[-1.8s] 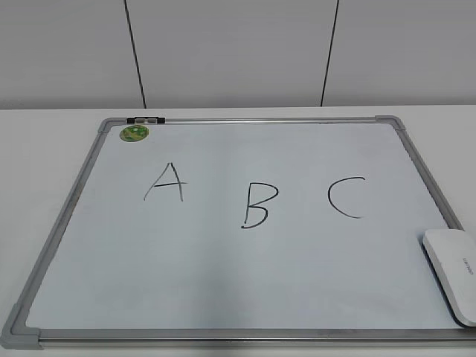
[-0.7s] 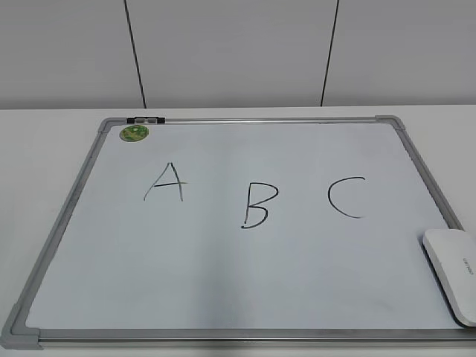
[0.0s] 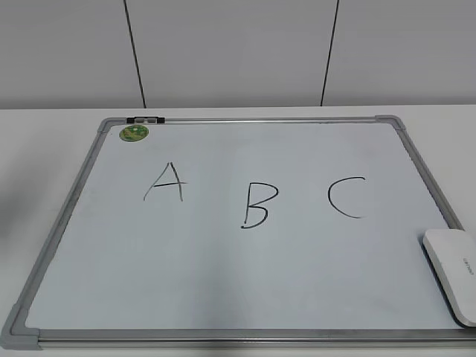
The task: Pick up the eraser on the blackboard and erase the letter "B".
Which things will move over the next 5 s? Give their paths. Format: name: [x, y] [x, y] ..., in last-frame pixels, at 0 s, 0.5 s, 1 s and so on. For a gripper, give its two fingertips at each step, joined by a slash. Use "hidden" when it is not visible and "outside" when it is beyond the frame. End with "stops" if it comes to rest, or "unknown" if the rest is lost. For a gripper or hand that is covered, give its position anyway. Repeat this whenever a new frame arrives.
robot's left gripper: outside/[18, 139] [47, 172]/[82, 172] [80, 169]/[107, 167] [76, 181]/[100, 179] [80, 186]/[102, 184] [83, 191]/[104, 189] [88, 192]/[101, 191] [91, 194]/[102, 192] [97, 194]/[99, 194] stops

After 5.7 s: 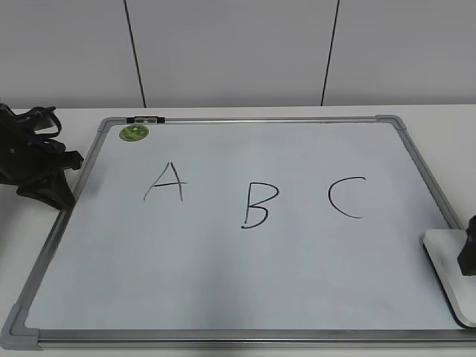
white whiteboard eraser: [462, 276] [462, 276] [462, 276] [450, 250] [438, 223] [389, 195] [316, 166] [298, 167] [290, 174] [282, 180] [272, 183]
robot's right gripper: [467, 270]/outside [442, 271]/outside [440, 277]/outside [438, 282]/outside [434, 250]/[474, 248] [328, 174]/[361, 164] [291, 172]/[319, 161] [263, 174]/[289, 162] [268, 181]/[288, 165] [267, 191]/[286, 174] [255, 197]/[274, 178]

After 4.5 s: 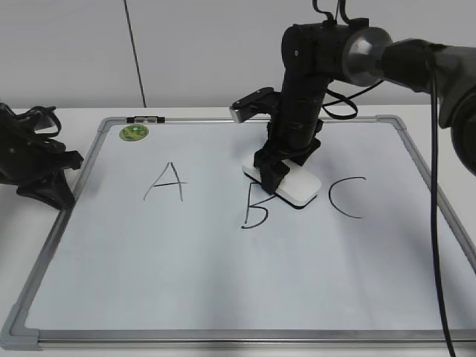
white whiteboard eraser: [282, 180] [273, 183] [247, 194] [269, 183] [278, 179] [265, 183] [263, 195] [272, 212] [265, 214] [254, 209] [260, 173]
robot's right gripper: [268, 191]/[287, 174] [257, 196]/[275, 178] [227, 211]/[245, 190] [267, 192]/[286, 172] [271, 190]/[291, 171] [245, 201]/[264, 180] [247, 193]/[268, 172] [260, 230]/[281, 209] [233, 240]/[253, 216] [228, 235]/[247, 209] [255, 198]/[274, 175]

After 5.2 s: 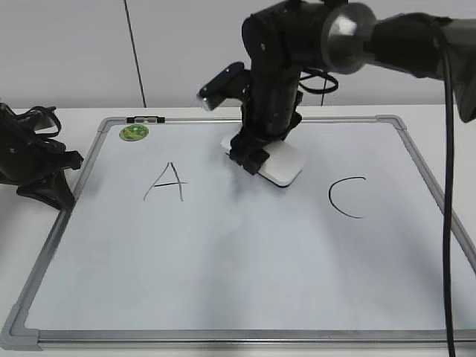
white whiteboard eraser: [263, 157] [330, 113] [405, 129] [424, 177] [427, 193] [425, 192] stops
robot's left gripper: [97, 195]/[99, 195] [97, 195]/[99, 195] [97, 195]/[98, 195] [97, 195]/[98, 195] [97, 195]/[98, 195] [97, 195]/[98, 195] [97, 195]/[99, 195] [85, 194]/[106, 191] [47, 117]/[76, 113] outside outside
robot's right gripper: [251, 172]/[271, 150] [313, 123]/[338, 108] [388, 128]/[420, 121] [398, 189]/[433, 185] [404, 193]/[439, 193] [401, 195]/[435, 194] [406, 172]/[445, 170] [420, 109]/[461, 106] [445, 57]/outside outside outside

